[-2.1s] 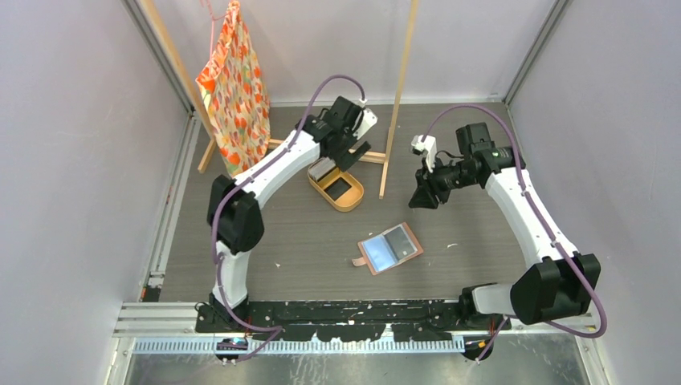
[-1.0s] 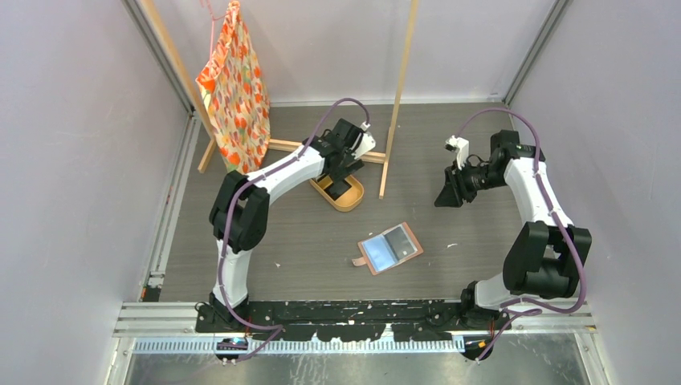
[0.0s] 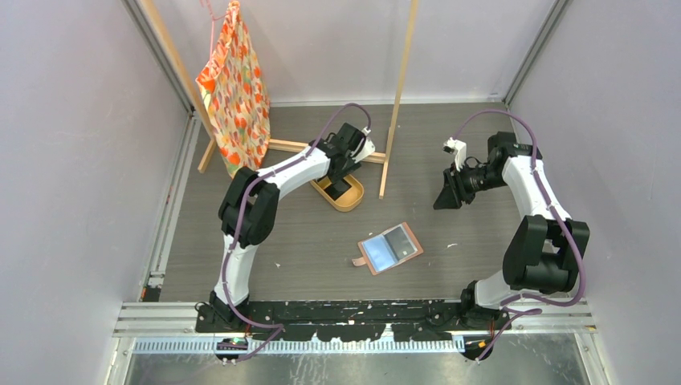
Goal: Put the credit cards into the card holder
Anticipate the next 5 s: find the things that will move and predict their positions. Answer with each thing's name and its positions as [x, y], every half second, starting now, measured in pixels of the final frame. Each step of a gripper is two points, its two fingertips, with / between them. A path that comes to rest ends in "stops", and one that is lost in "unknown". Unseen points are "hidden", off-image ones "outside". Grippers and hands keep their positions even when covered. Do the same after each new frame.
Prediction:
robot's left gripper: [323, 159]/[332, 174] [323, 161]/[329, 170] [323, 162]/[327, 168] [319, 155]/[330, 171] [317, 157]/[328, 175] [317, 158]/[326, 173] [318, 156]/[325, 167] [313, 153]/[327, 173] [313, 156]/[324, 171] [313, 156]/[320, 166] [316, 160]/[318, 162]

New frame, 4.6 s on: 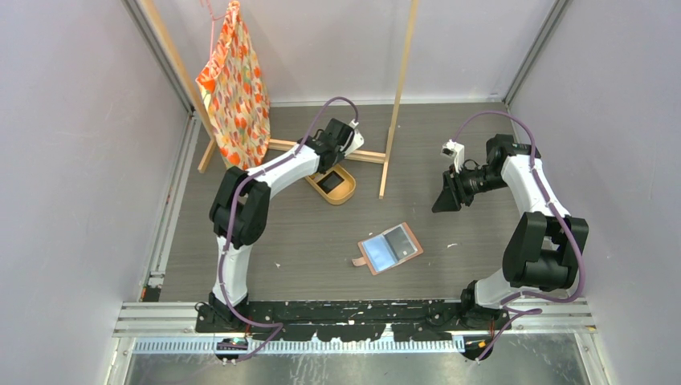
robot's left gripper: [315, 158]/[319, 164] [318, 161]/[318, 162] [320, 164]/[320, 165] [318, 161]/[319, 162] [318, 160]/[319, 162] [310, 153]/[323, 166] [305, 156]/[320, 174] [301, 150]/[316, 167] [306, 152]/[316, 164] [311, 157]/[315, 161] [312, 159]/[315, 162]

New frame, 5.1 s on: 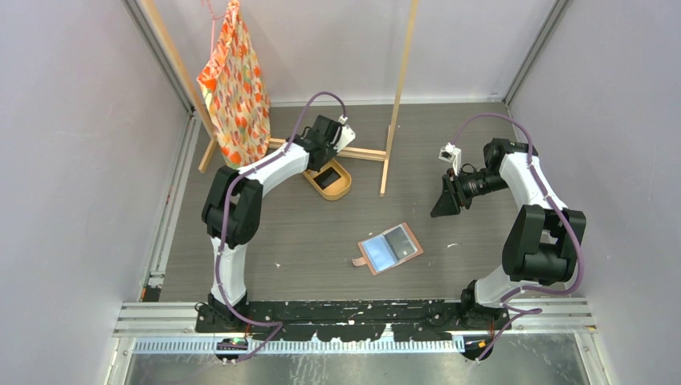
gold credit card with black stripe: hidden hidden hidden hidden hidden hidden hidden [376, 212] [382, 213] [386, 219] [390, 226]
robot's left gripper: [312, 158]/[315, 162] [311, 158]/[315, 162] [311, 158]/[314, 161] [311, 157]/[314, 161] [315, 157]/[316, 159] [316, 160]/[317, 160] [336, 180]/[337, 181] [367, 220]/[368, 220] [377, 209]/[377, 209] [373, 207]/[385, 217] [348, 209]/[362, 236]
robot's right gripper: [431, 214]/[434, 209] [431, 214]/[434, 209] [431, 215]/[434, 210] [431, 215]/[433, 211] [430, 216]/[433, 212] [429, 217]/[431, 212] [417, 212]/[420, 205] [395, 211]/[395, 204] [386, 201]/[387, 200] [388, 205]/[388, 205] [396, 226]/[396, 226]

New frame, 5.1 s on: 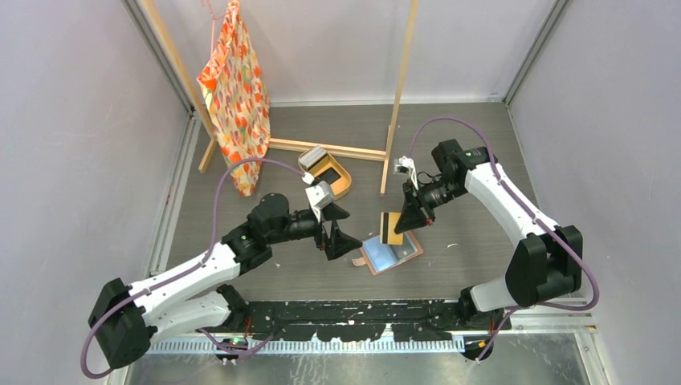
gold credit card with black stripe: [392, 228] [391, 233] [390, 234] [386, 239] [383, 246] [385, 251] [386, 252] [385, 249] stops
robot's left gripper: [350, 216]/[362, 242] [369, 221]/[377, 240] [385, 228]/[386, 232] [375, 240]/[375, 241] [380, 243]/[381, 243] [377, 247]/[377, 247] [379, 249]/[380, 249] [377, 246]/[378, 246] stops
robot's right gripper: [395, 230]/[395, 230] [394, 235]/[394, 235] [393, 236]/[393, 236] [405, 232]/[408, 219] [405, 234]/[406, 233] [406, 238]/[410, 236] stops

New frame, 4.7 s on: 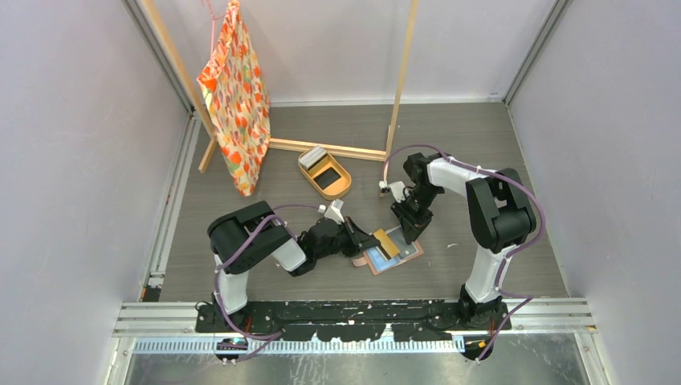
gold credit card with black stripe: [385, 244] [389, 248] [392, 249] [395, 248] [399, 247] [397, 247] [398, 246] [402, 243] stops
robot's left gripper: [379, 242]/[379, 241] [383, 245]/[383, 245] [385, 247]/[385, 246] [389, 246]/[389, 245] [390, 243]/[396, 238] [380, 245]/[387, 241] [385, 245]/[388, 244] [392, 242]/[394, 241] [385, 246]/[389, 244] [389, 257]/[391, 256] [398, 254]/[399, 253]

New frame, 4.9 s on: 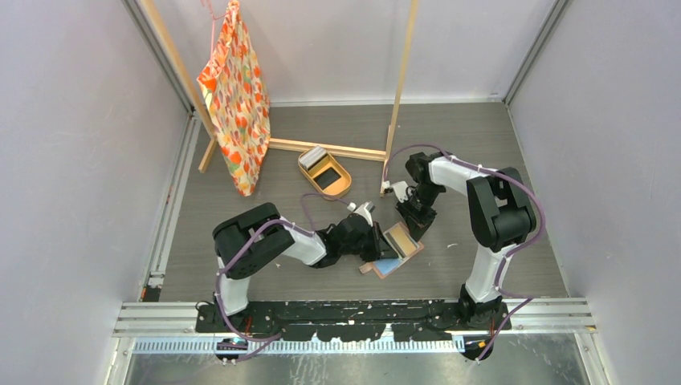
brown card holder with clear blue pockets: [394, 250] [394, 250] [395, 249] [395, 249] [395, 250] [395, 249] [397, 247] [395, 246] [393, 247] [392, 250] [389, 234]
robot's left gripper: [396, 255]/[397, 255] [399, 249]/[400, 248] [392, 248]/[394, 248] [377, 249]/[379, 249] [374, 249]/[375, 249] [374, 248]/[375, 248] [374, 248]/[375, 248] [368, 229]/[373, 230] [315, 209]/[342, 218] [309, 217]/[335, 224] [307, 217]/[333, 223]
robot's right gripper: [414, 241]/[415, 241] [413, 243]/[413, 242] [418, 230]/[422, 227] [397, 243]/[406, 231] [392, 253]/[405, 229] [398, 248]/[411, 224] [402, 244]/[413, 224] [403, 234]/[414, 209] [408, 267]/[407, 266] [405, 270]/[405, 270] [392, 251]/[392, 248]

